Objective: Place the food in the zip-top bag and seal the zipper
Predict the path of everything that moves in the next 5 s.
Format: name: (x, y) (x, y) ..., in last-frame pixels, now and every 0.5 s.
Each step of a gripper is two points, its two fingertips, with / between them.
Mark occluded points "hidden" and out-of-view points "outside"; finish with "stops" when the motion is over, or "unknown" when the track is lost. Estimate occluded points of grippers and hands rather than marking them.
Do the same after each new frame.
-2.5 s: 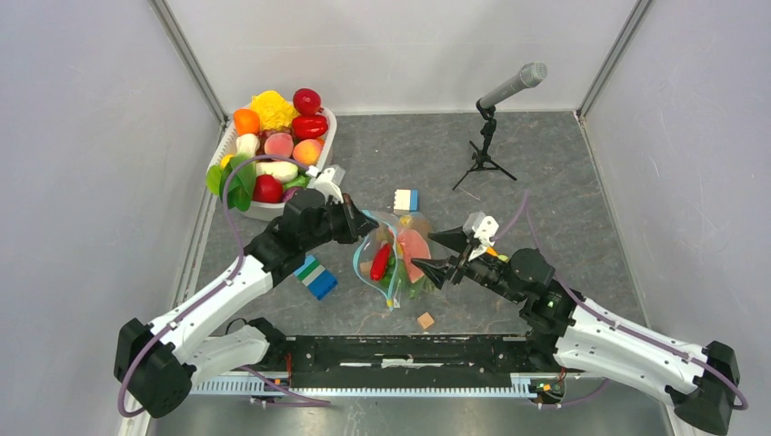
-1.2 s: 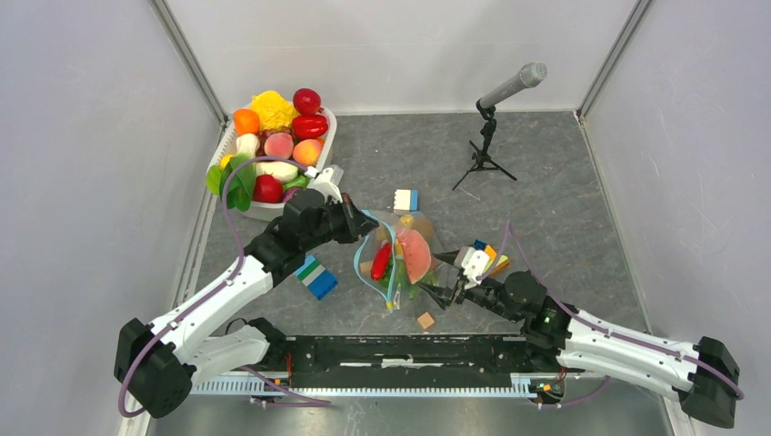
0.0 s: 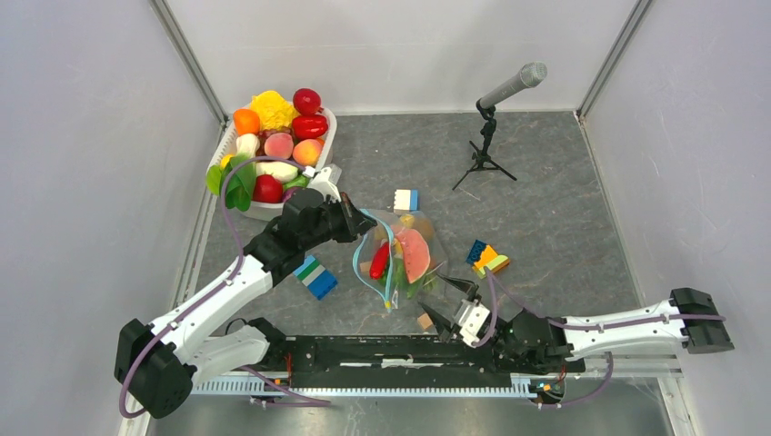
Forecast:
robot's right gripper: (418, 302)/(433, 275) (424, 299)/(443, 272) (425, 302)/(445, 276) (431, 296)/(453, 272) (434, 292)/(458, 270) (436, 293)/(456, 273) (419, 313)/(434, 290) (406, 320)/(418, 298) (394, 316)/(405, 296) (395, 311)/(402, 296) (393, 301)/(401, 286)

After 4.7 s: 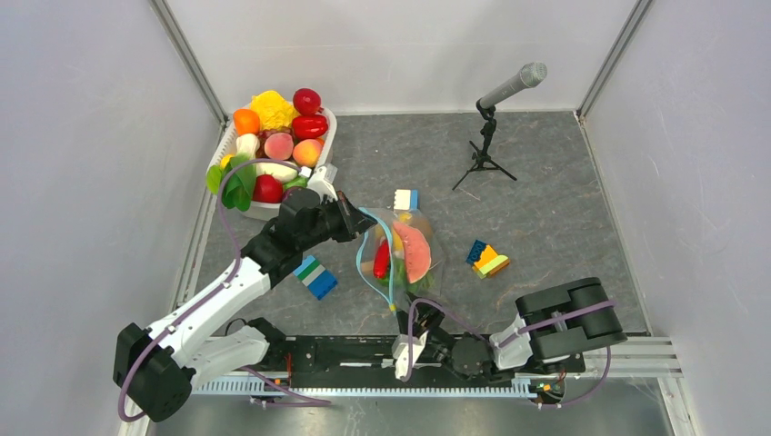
clear zip-top bag with blue zipper: (400, 254) (399, 252) (398, 248) (401, 247) (404, 245) (409, 241) stops
red chili pepper: (382, 258) (382, 257) (385, 257) (394, 249) (406, 235) (412, 232) stops
green toy vegetable: (404, 275) (401, 272) (401, 270) (406, 270) (413, 266) (418, 258) stops
robot's left gripper: (375, 220)/(375, 220) (376, 220)/(376, 220) (374, 218)/(374, 218) (370, 211)/(370, 211) (364, 200)/(366, 199) (346, 199)/(370, 198) (355, 196)/(380, 200) (367, 195)/(383, 198) (376, 204)/(389, 210) (376, 205)/(378, 206) (376, 205)/(378, 206)
robot's right gripper: (395, 307)/(402, 292) (395, 293)/(401, 284) (408, 281)/(408, 281) (421, 266)/(421, 266) (429, 263)/(429, 263) (444, 251)/(444, 251) (443, 254)/(443, 254) stops

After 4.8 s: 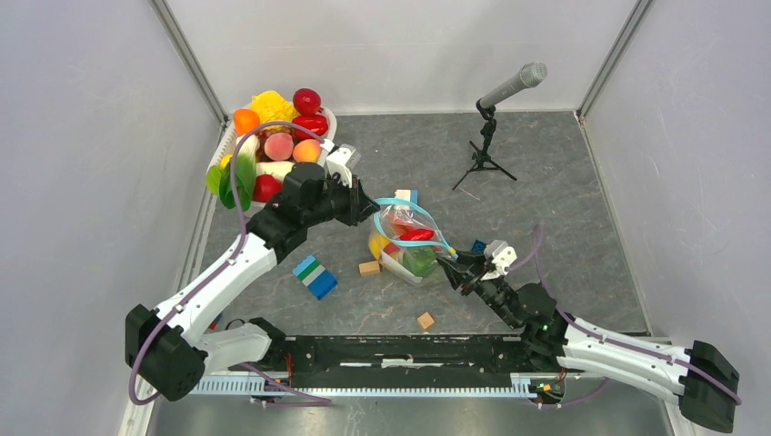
clear zip-top bag with blue zipper: (408, 240) (410, 240) (411, 240) (408, 235) (413, 228) (424, 207) (413, 222) stops
watermelon slice: (408, 237) (408, 237) (408, 237) (407, 234) (413, 226) (424, 203) (426, 215) stops
red chili pepper: (416, 235) (416, 234) (414, 235) (410, 223) (410, 216) (419, 196) (422, 220) (417, 219) (417, 220) stops
green toy vegetable: (419, 260) (420, 259) (422, 259) (420, 250) (420, 237) (433, 213) (421, 245) stops
robot's left gripper: (376, 205)/(378, 206) (376, 205)/(378, 206) (359, 193)/(383, 203) (351, 183)/(377, 197) (344, 182)/(373, 195) (332, 190)/(362, 198) (330, 201)/(359, 206) (331, 201)/(360, 206) (334, 202)/(362, 208) (339, 202)/(366, 209) (352, 205)/(376, 216)
robot's right gripper: (436, 256)/(443, 250) (443, 249)/(443, 249) (441, 248)/(441, 248) (438, 233)/(438, 233) (433, 209)/(433, 209) (436, 183)/(436, 183) (425, 232)/(425, 232) (424, 227)/(424, 227) (426, 229)/(426, 229) stops

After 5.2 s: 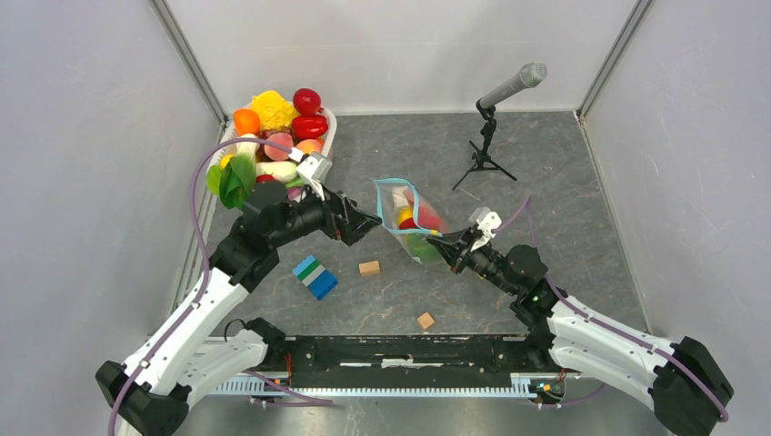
robot's left gripper: (358, 204)/(380, 218) (388, 210)/(397, 237) (398, 207)/(405, 244) (395, 206)/(403, 243) (409, 212)/(410, 244) (391, 184)/(407, 217) (335, 162)/(367, 177) (296, 164)/(330, 162) (275, 148)/(306, 140) (270, 148)/(300, 139) (262, 148)/(293, 141)
robot's right gripper: (427, 236)/(427, 236) (425, 245)/(425, 245) (426, 245)/(426, 245) (425, 245)/(425, 245) (425, 248)/(425, 248) (447, 221)/(447, 221) (448, 222)/(448, 222) (443, 236)/(443, 236) (438, 239)/(438, 239) stops

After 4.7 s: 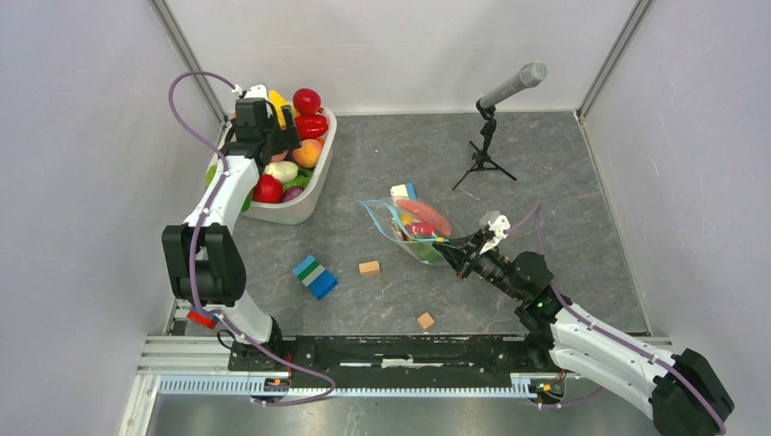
pink peach: (278, 146) (278, 146) (278, 146) (283, 147) (290, 148) (310, 154) (334, 173) (354, 189) (373, 202) (385, 218) (388, 221)
robot's left gripper: (263, 146)/(294, 138) (265, 152)/(290, 146) (269, 151)/(291, 146) (274, 152)/(296, 147) (281, 152)/(302, 148) (301, 156)/(319, 153) (329, 176)/(344, 180) (343, 181)/(355, 190) (370, 197)/(378, 210) (385, 217)/(393, 231) (381, 216)/(393, 228)

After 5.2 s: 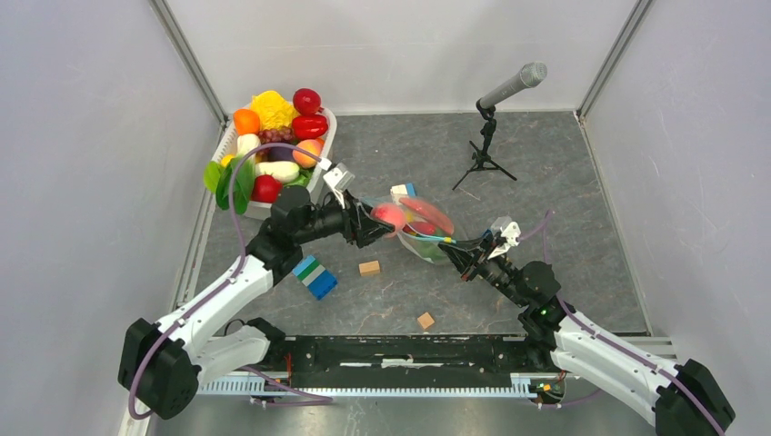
clear zip-top bag with blue zipper: (417, 228) (419, 226) (419, 229) (419, 229) (422, 230) (421, 230) (420, 229) (420, 229) (421, 231) (416, 233) (401, 240)
pink peach: (388, 219) (388, 214) (388, 224) (388, 224) (396, 214) (400, 216) (404, 217) (406, 219) (407, 220) (399, 221) (378, 226)
watermelon slice: (428, 217) (430, 214) (428, 217) (428, 217) (431, 219) (432, 220) (433, 221) (434, 222) (435, 222) (430, 224) (408, 237)
red chili pepper: (423, 228) (425, 225) (425, 228) (425, 228) (425, 229) (425, 228) (424, 227) (424, 226) (423, 225) (419, 225) (406, 230)
green toy vegetable: (429, 247) (431, 246) (431, 247) (431, 247) (430, 249) (430, 250) (429, 250) (430, 251) (431, 251) (428, 251) (410, 253)
robot's left gripper: (381, 213)/(393, 226) (381, 207)/(393, 221) (380, 219)/(392, 231) (381, 219)/(393, 231) (388, 210)/(402, 220) (395, 210)/(413, 226) (374, 198)/(398, 215) (359, 195)/(387, 204) (377, 195)/(382, 196) (372, 193)/(372, 193) (340, 191)/(367, 198)

